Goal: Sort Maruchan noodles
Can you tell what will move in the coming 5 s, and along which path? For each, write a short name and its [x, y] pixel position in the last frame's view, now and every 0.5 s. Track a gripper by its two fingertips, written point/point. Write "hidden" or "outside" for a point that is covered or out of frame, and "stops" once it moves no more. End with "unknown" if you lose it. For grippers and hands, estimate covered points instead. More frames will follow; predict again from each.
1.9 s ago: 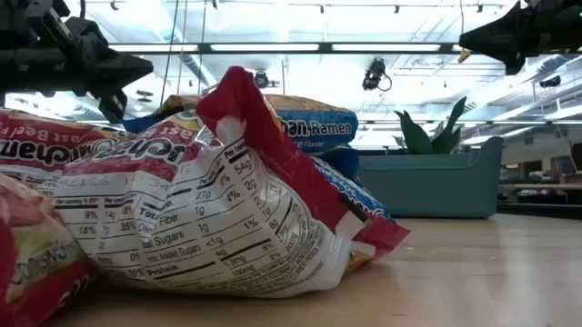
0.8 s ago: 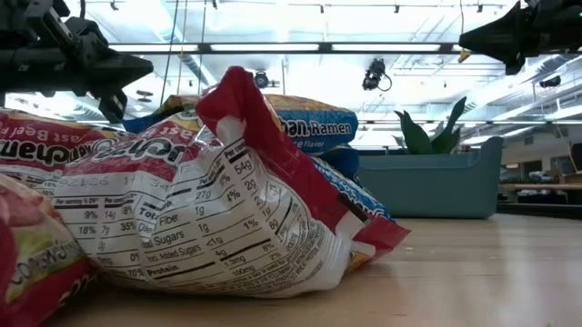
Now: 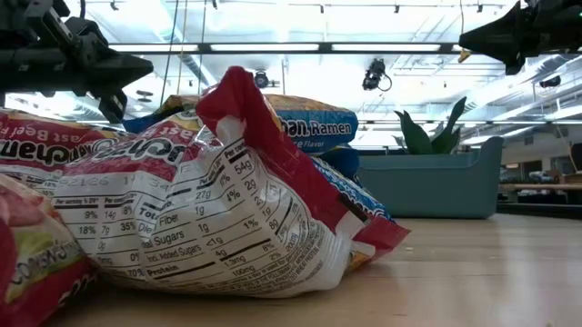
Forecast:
blue Maruchan ramen packet: [253, 124] [253, 124] [253, 124] [253, 124] [253, 124] [253, 124] [253, 124] [256, 121] [264, 112] [296, 93] [333, 69]
robot's left gripper: [152, 68]/[151, 65] [153, 51]/[152, 48] [144, 19]/[142, 16] [142, 14]/[140, 11] [144, 21]/[142, 18] stops
robot's right gripper: [458, 40]/[457, 44] [458, 34]/[458, 39] outside [381, 12]/[380, 18] [322, 21]/[320, 28] [323, 38]/[317, 59] [356, 92]/[339, 111] [346, 153]/[330, 156] [334, 145]/[328, 147] [323, 65]/[323, 65] [341, 31]/[341, 31]

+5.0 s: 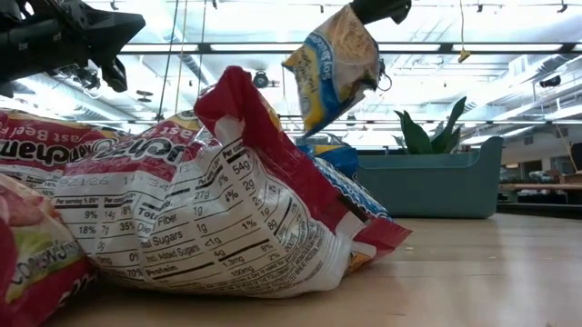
blue Maruchan ramen packet: [333, 69] [291, 56] [288, 105] [286, 154] hidden hidden hidden hidden hidden hidden hidden
robot's right gripper: [341, 31]/[341, 31] [304, 23]/[304, 23] [266, 91]/[266, 91] [300, 133]/[301, 134] [321, 105]/[322, 109] [324, 104]/[325, 107] [307, 148]/[308, 150] [283, 93]/[284, 99] [293, 33]/[287, 45] [333, 44]/[308, 68] [361, 86]/[323, 99]

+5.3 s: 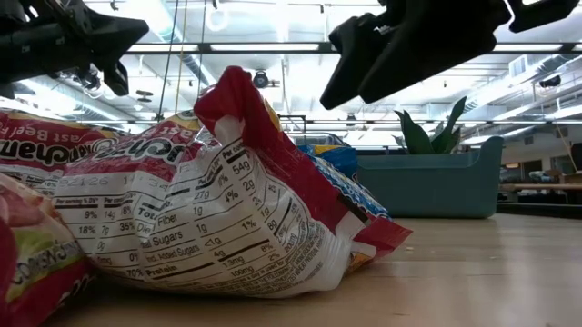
blue Maruchan ramen packet: [305, 171] [305, 171] [305, 171] [302, 170] [309, 147] [307, 107] [261, 49] [248, 101] [274, 132] [243, 103] [268, 134]
robot's right gripper: [360, 98]/[325, 106] [339, 88]/[303, 95] [362, 155]/[326, 143] [344, 163]/[323, 146] [327, 152]/[326, 152] [304, 43]/[304, 43] outside [265, 56]/[265, 56] [300, 99]/[300, 99] [254, 45]/[254, 45] [302, 147]/[302, 146]

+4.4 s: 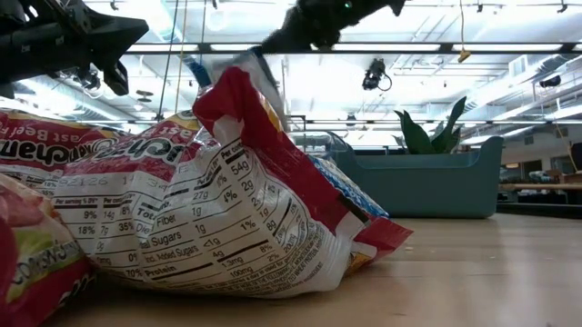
blue Maruchan ramen packet: [238, 96] [263, 128] [287, 159] [293, 166] [299, 169] [312, 175] stops
blue Maruchan ramen packet: [314, 197] [314, 197] [314, 197] [314, 197] [314, 197] [314, 197] [314, 197] [324, 198] [341, 200] [342, 183] [319, 138]
robot's right gripper: [260, 50]/[260, 50] [294, 140]/[294, 140] [313, 132]/[312, 132] [316, 122]/[314, 120] [276, 156]/[276, 155] [278, 78]/[277, 79] [267, 39]/[262, 49] [206, 113]/[202, 126] [206, 166]/[203, 170] [227, 141]/[227, 141] outside

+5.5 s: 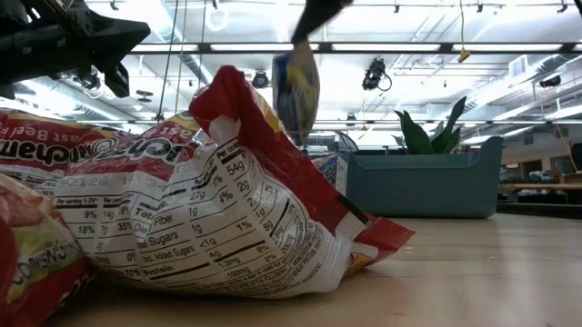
blue Maruchan ramen packet: [296, 93] [297, 116] [298, 139] [298, 162] stops
robot's left gripper: [149, 30]/[148, 27] [149, 30]/[148, 27] [149, 30]/[148, 27] [149, 30]/[148, 27] [149, 30]/[148, 27] [149, 30]/[147, 27] [154, 36]/[153, 33] [154, 28]/[153, 26] [160, 44]/[152, 33] [110, 84]/[101, 71] [65, 117]/[59, 107]
robot's right gripper: [295, 42]/[295, 42] [290, 74]/[290, 74] [249, 125]/[249, 126] [251, 74]/[250, 81] [313, 69]/[308, 77] [372, 37]/[364, 47] [410, 35]/[404, 46] [426, 39]/[420, 49] [444, 38]/[438, 47] [444, 51]/[439, 59] [445, 37]/[441, 45]

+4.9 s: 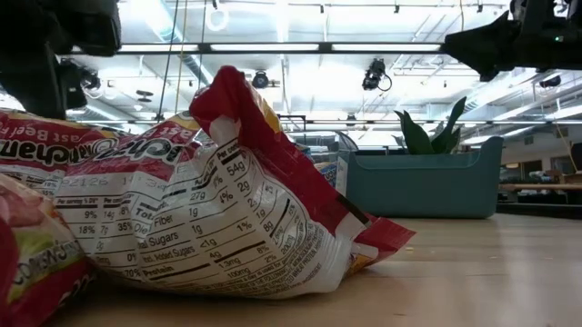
orange-red Maruchan ramen packet: hidden hidden hidden hidden hidden hidden hidden [141, 95] [171, 92] [225, 88] [279, 85]
robot's left gripper: [59, 121]/[53, 109] [74, 153]/[67, 152] [47, 177]/[30, 181] [70, 153]/[46, 162] [55, 186]/[24, 205] [73, 192]/[63, 202] [72, 148]/[72, 148] [116, 69]/[116, 68] [153, 70]/[153, 70] [198, 84]/[198, 84] [260, 66]/[260, 66]
robot's right gripper: [444, 39]/[441, 47] [446, 30]/[443, 38] [446, 30]/[443, 38] [445, 34]/[442, 42] [446, 34]/[442, 42] [446, 34]/[442, 42] [446, 34]/[442, 42] [446, 32]/[442, 40] [446, 31]/[442, 40] stops

